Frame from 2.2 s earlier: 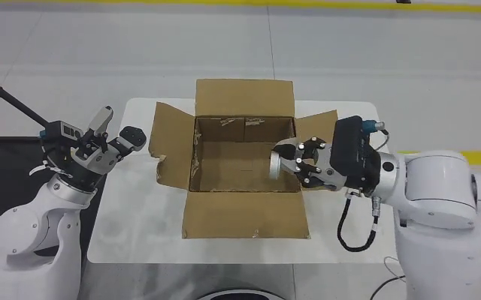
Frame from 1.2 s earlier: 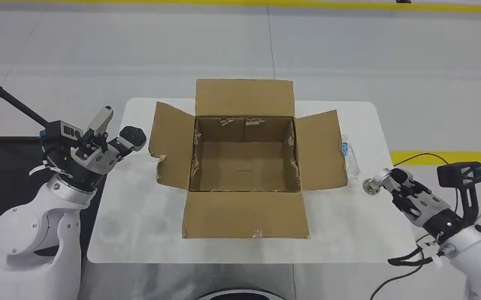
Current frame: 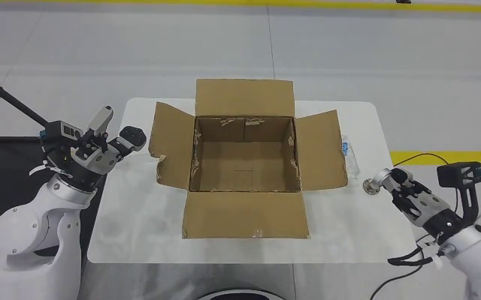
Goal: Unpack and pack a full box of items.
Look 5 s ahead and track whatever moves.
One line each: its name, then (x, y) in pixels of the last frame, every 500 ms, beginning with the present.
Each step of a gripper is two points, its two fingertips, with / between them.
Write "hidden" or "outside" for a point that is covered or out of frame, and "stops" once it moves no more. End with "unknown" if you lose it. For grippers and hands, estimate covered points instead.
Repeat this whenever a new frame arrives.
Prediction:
white tape roll: (380, 178) (388, 182) (383, 200) (371, 208) (356, 210) (348, 209) (346, 208) (346, 208) hidden hidden (346, 208)
robot's right gripper: (381, 173)/(382, 173) (391, 180)/(392, 180) (388, 199)/(389, 199) (376, 210)/(377, 210) (357, 210)/(386, 211) (368, 168)/(409, 179) (327, 176)/(354, 176) (304, 177)/(332, 175) (297, 185)/(326, 180) (278, 203)/(308, 195) (266, 215)/(294, 202)

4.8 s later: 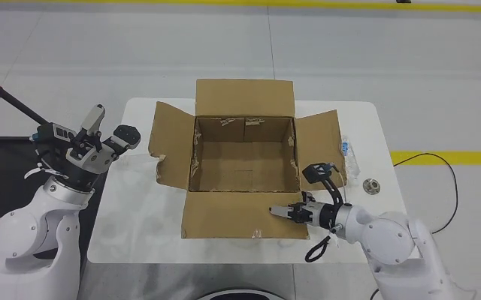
white tape roll: hidden hidden (346, 208) (346, 208) (346, 208) (346, 208) (348, 207) (376, 158) (305, 144) (241, 141) (231, 145)
robot's left gripper: (135, 131)/(96, 107) (135, 131)/(96, 107) (135, 131)/(96, 107) (135, 131)/(96, 107) (135, 131)/(96, 107) (135, 131)/(96, 107) (135, 131)/(96, 107) (135, 131)/(96, 107) (125, 132)/(81, 108) (119, 133)/(73, 110) (119, 133)/(73, 110)
robot's right gripper: (269, 210)/(299, 199) (282, 207)/(315, 198) (337, 212)/(384, 202) (342, 208)/(377, 200) (342, 206)/(371, 201) (346, 207)/(362, 204) (350, 206)/(351, 206) (381, 157)/(382, 157) (315, 132)/(315, 132) (238, 133)/(239, 133) (237, 137)/(237, 137)

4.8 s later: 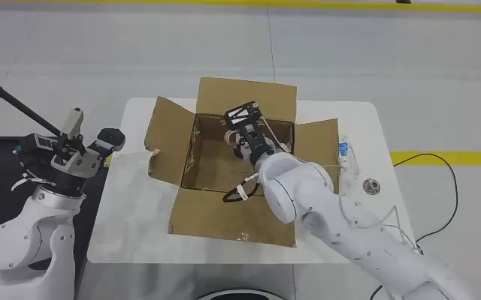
white tape roll: (232, 139) (229, 154) hidden hidden hidden (223, 164) stops
robot's right gripper: (238, 133)/(239, 133) (233, 150)/(233, 149) (231, 162)/(231, 161) (216, 164)/(231, 153) (216, 154)/(243, 140) (292, 151)/(344, 148) (363, 168)/(411, 187) (368, 179)/(392, 189) (367, 181)/(388, 190) (364, 179)/(383, 189) (365, 179)/(382, 187)

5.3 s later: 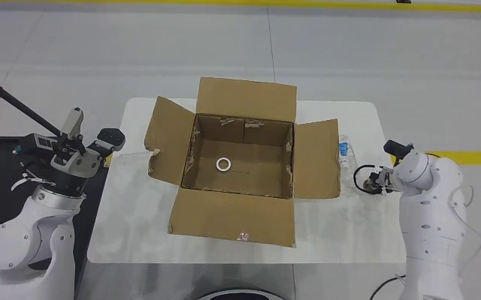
metal flange: (371, 186) (383, 167) (366, 127) (305, 126) (246, 146) (240, 164) hidden (243, 168) stops
robot's right gripper: (368, 181)/(379, 186) (382, 162)/(390, 166) (370, 118)/(380, 120) (307, 128)/(316, 124) (232, 149)/(239, 142) (237, 164)/(243, 159) (229, 168)/(246, 153) (250, 155)/(296, 132) (361, 144)/(414, 156) (339, 154)/(381, 158) (335, 164)/(366, 165)

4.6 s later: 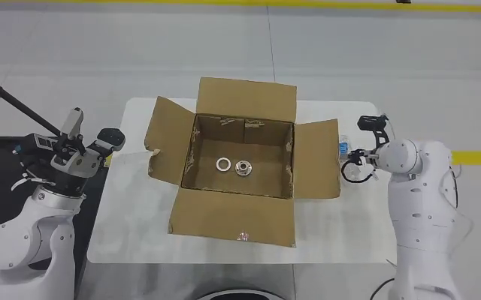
clear plastic bottle: (347, 157) (350, 155) (352, 154) (335, 181) (328, 215) (328, 215) (328, 215) (328, 215) (333, 211) (350, 202) (346, 139)
robot's right gripper: (337, 156)/(379, 159) (337, 167)/(361, 167) (345, 159)/(366, 161) (373, 141)/(376, 141) (364, 143)/(365, 143) (342, 184)/(387, 175) (332, 232)/(371, 209) (318, 226)/(353, 204) (325, 209)/(338, 201) (349, 197)/(358, 195) (380, 143)/(392, 141)

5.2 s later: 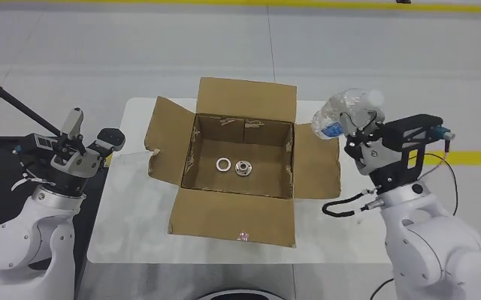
clear plastic bottle: (345, 114) (253, 135) (252, 144) (258, 152) (261, 155) (264, 159) (264, 160) (259, 161) (253, 163) (239, 168) (227, 175)
robot's right gripper: (342, 113)/(356, 109) (247, 132)/(257, 125) (250, 142)/(258, 138) (247, 153)/(269, 142) (241, 160)/(284, 138) (248, 167)/(290, 142) (232, 177)/(266, 147) (215, 160)/(250, 131) (205, 147)/(239, 122) (199, 151)/(231, 122) (208, 150)/(245, 121)

